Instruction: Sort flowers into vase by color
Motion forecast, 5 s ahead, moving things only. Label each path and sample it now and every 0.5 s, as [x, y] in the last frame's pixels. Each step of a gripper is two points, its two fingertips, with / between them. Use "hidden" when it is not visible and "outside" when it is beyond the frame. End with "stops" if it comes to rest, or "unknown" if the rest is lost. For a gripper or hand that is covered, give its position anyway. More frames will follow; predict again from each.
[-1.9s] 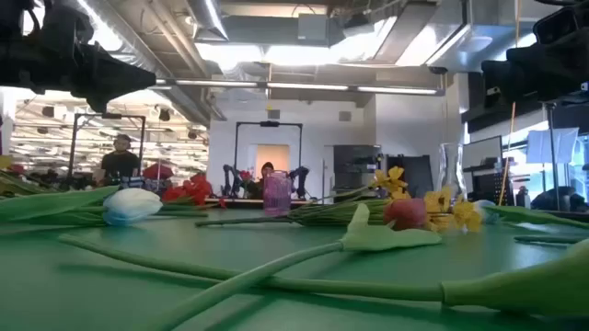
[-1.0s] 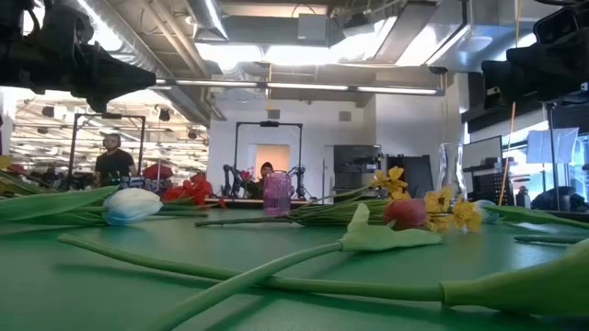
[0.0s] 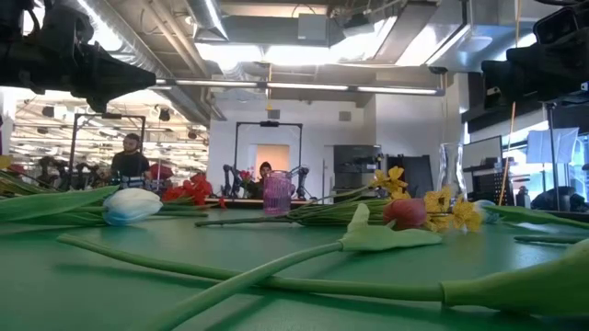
robot's right gripper: [507, 60]/[484, 71] [507, 60]/[484, 71] [507, 60]/[484, 71] [507, 60]/[484, 71] [507, 58]/[484, 69] [488, 23]/[472, 38] [480, 13]/[469, 28] outside [479, 21]/[471, 39] [493, 47]/[488, 63] [546, 139]/[550, 150]

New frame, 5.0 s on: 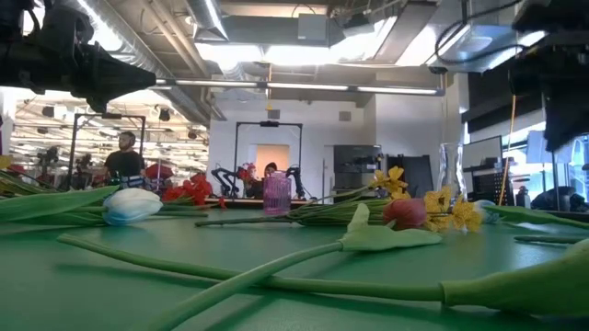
white and blue tulip: [526, 216] [526, 216] [526, 216] [526, 216] [526, 216] [526, 216] [526, 216] [528, 216] [481, 172] [445, 123] [429, 90]
robot's right gripper: [546, 139]/[550, 150] [525, 163]/[535, 171] [527, 165]/[535, 177] [549, 169]/[556, 182] [552, 202]/[560, 208] [575, 228]/[583, 230] [586, 233]/outside [582, 233]/[583, 233] [499, 183]/[499, 183] [446, 127]/[446, 127] [421, 83]/[421, 84]

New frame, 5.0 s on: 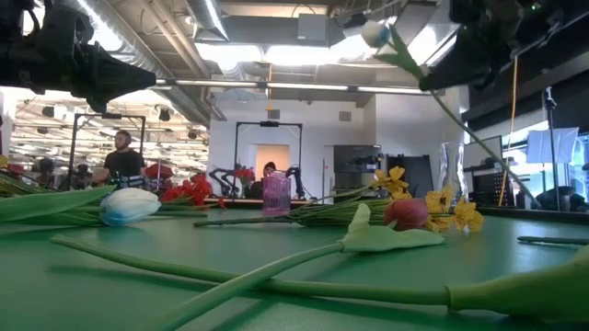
white and blue tulip: [429, 90] [444, 57] [447, 36] [439, 31] [433, 47] [435, 65] [438, 79] [441, 92] [443, 101] [433, 122] [433, 120]
robot's right gripper: [421, 83]/[421, 84] [437, 47]/[437, 47] [442, 11]/[442, 11] [433, 8]/[433, 8] [429, 37]/[429, 37] [415, 66]/[416, 66] [421, 71]/[421, 71] [436, 75]/[437, 76] [438, 89]/[439, 89] [441, 85]/[452, 89] [465, 27]/[468, 47]

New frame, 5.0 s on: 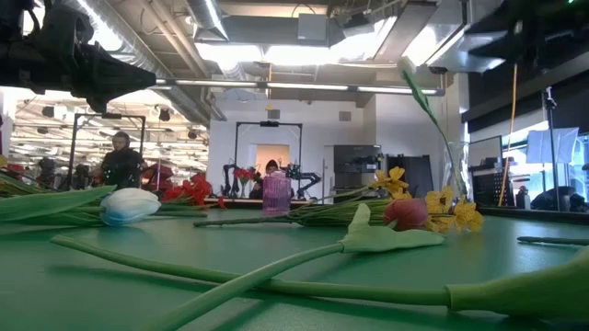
robot's left gripper: [155, 81]/[155, 79] [155, 81]/[155, 79] [155, 80]/[155, 78] [155, 80]/[155, 78] [155, 76]/[155, 74] [149, 25]/[147, 21] [180, 18]/[179, 14] [229, 59]/[229, 55] [277, 77]/[278, 68] [297, 121]/[301, 115] [305, 174]/[310, 170]
robot's right gripper: [465, 27]/[468, 47] outside outside outside outside outside/[457, 5] outside/[406, 12] [444, 4]/[428, 31] [459, 3]/[439, 33] [472, 49]/[454, 73] [470, 50]/[453, 73]

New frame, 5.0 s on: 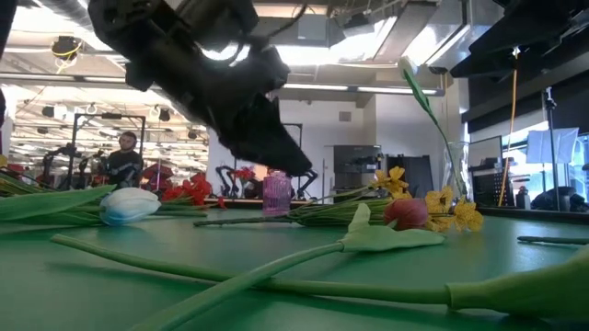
yellow flower bunch: [381, 208] [382, 208] [383, 209] [382, 202] [381, 161] [382, 115] hidden hidden hidden hidden hidden
robot's left gripper: [305, 174]/[310, 170] [300, 194]/[305, 193] [292, 225]/[297, 226] [295, 226]/[296, 226] [316, 171]/[316, 171] [313, 86]/[313, 86] outside outside outside outside outside
robot's right gripper: [470, 50]/[453, 73] [467, 51]/[452, 74] [468, 52]/[452, 74] [468, 52]/[452, 74] [463, 48]/[449, 70] outside outside outside outside outside outside

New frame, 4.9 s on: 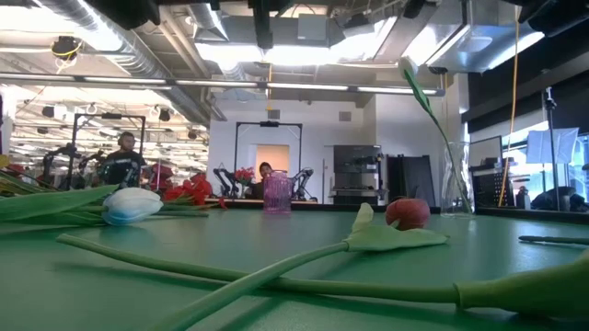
yellow flower bunch: hidden [296, 2] [329, 5] [380, 12] [431, 20] [457, 31] [463, 48] [462, 70] [456, 95] [449, 114] [449, 113]
robot's right gripper: outside outside outside outside [452, 2]/[452, 2] [466, 28]/[466, 28] [466, 43]/[467, 43] [463, 68]/[464, 68] [461, 83]/[470, 84] [461, 71]/[478, 78] [476, 9]/[477, 35]

